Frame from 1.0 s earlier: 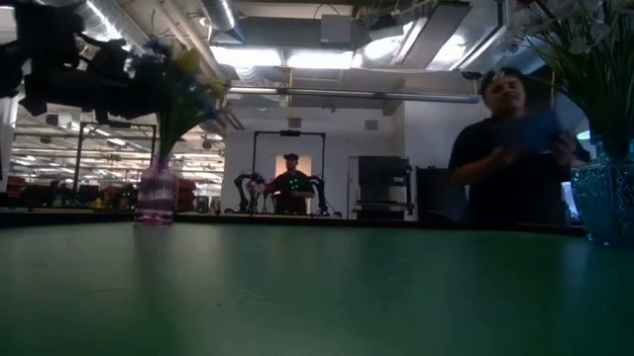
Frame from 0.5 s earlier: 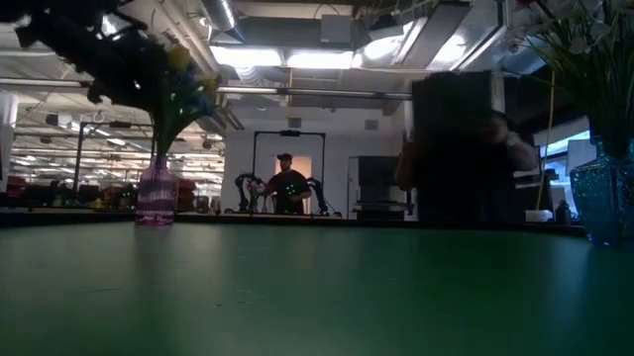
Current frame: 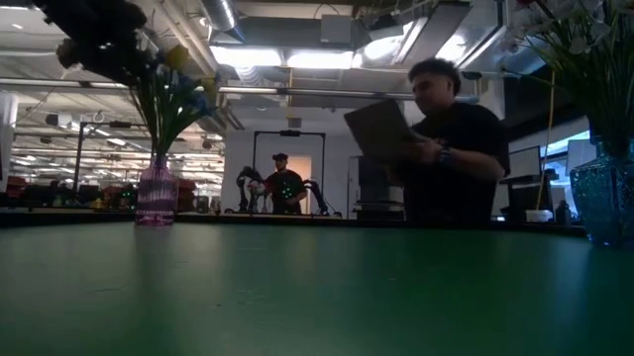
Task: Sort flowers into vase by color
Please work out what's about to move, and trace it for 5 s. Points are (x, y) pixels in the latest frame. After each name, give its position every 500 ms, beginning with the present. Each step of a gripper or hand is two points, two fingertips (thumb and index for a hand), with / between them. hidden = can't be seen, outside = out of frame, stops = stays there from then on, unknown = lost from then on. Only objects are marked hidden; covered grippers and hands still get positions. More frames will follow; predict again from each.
grey laptop: (382, 132) (342, 128) (301, 124) (258, 127) (223, 141) (196, 135) (189, 129) (181, 123) (213, 122) (270, 125) (284, 124)
hand on the left: (388, 154)/(377, 155) (337, 124)/(329, 121) (285, 93)/(280, 87) (234, 102)/(230, 93) (199, 132)/(192, 135) (182, 143)/(174, 146) (171, 144)/(170, 145) (159, 145)/(166, 144) (186, 145)/(197, 144) (239, 145)/(252, 144) (250, 143)/(263, 143)
hand on the right: (413, 133)/(398, 143) (360, 137)/(346, 145) (307, 141)/(294, 147) (274, 149)/(258, 154) (224, 145)/(209, 147) (190, 144)/(176, 148) (197, 142)/(178, 143) (203, 139)/(180, 138) (234, 141)/(210, 139) (280, 147)/(260, 144) (292, 146)/(272, 140)
robot's left gripper: (139, 86)/(152, 81) (113, 46)/(122, 34) outside outside outside outside outside outside outside outside (150, 68)/(125, 47)

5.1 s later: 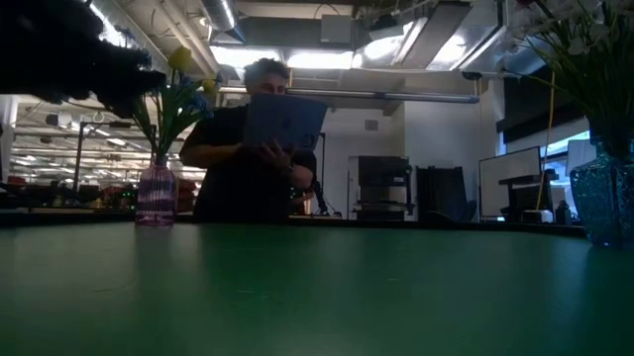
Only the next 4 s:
robot's left gripper: (160, 75)/(140, 57) (173, 93)/(158, 78) (172, 100)/(158, 86) stops

